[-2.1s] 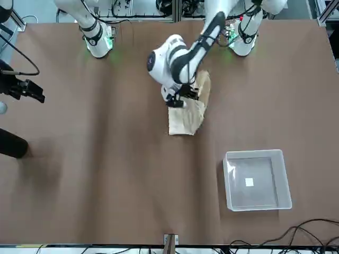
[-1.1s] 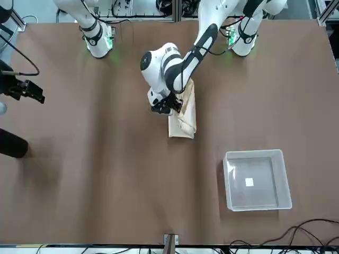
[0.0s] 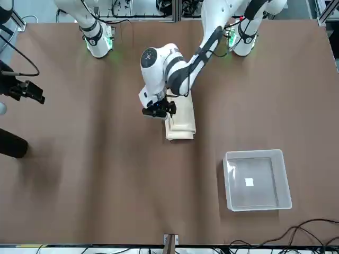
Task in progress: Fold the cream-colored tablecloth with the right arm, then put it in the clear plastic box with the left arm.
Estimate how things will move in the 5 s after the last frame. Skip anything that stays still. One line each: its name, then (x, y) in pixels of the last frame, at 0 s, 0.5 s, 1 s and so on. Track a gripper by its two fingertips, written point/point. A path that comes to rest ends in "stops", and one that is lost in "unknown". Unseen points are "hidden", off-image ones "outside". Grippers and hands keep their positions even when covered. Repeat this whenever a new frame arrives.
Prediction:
left gripper: (43, 103)/(19, 100) (43, 103)/(19, 100) (42, 103)/(17, 101) (38, 102)/(12, 102) (35, 101)/(9, 103) (33, 101)/(7, 103) (33, 102)/(8, 105) (27, 101)/(1, 101) stops
right gripper: (171, 117)/(174, 112) (180, 123)/(193, 117) (184, 122)/(197, 119) (184, 122)/(195, 120) (188, 124)/(197, 122) (190, 124)/(198, 121) (192, 118)/(203, 119) (195, 115)/(206, 119) (192, 116)/(202, 122) (189, 118)/(199, 123) (182, 122)/(191, 127)

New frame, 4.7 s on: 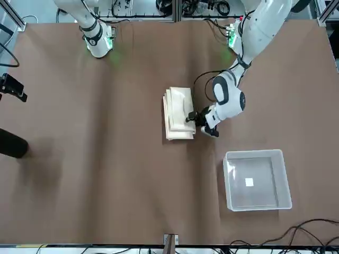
cream-colored tablecloth: (180, 113) (177, 113) (175, 115) (175, 117) (198, 114) (220, 111) (241, 111) (253, 128) (266, 144) (260, 153) (257, 163)
right gripper: (186, 121)/(195, 126) (180, 122)/(188, 128) (181, 124)/(184, 126) (181, 126)/(184, 128) (202, 123)/(205, 124) (223, 119)/(226, 121) (242, 119)/(244, 121) (253, 133)/(255, 136) (264, 148)/(266, 150) (258, 157)/(260, 159) (254, 165)/(256, 167)

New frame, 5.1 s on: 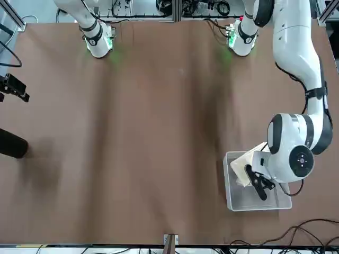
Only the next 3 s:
cream-colored tablecloth: (256, 165) (258, 173) (259, 181) stops
right gripper: (253, 166)/(255, 169) (254, 165)/(261, 170) (254, 163)/(266, 170) (279, 147)/(302, 150) (286, 118)/(310, 118) (284, 110)/(308, 111) (282, 109)/(306, 110)

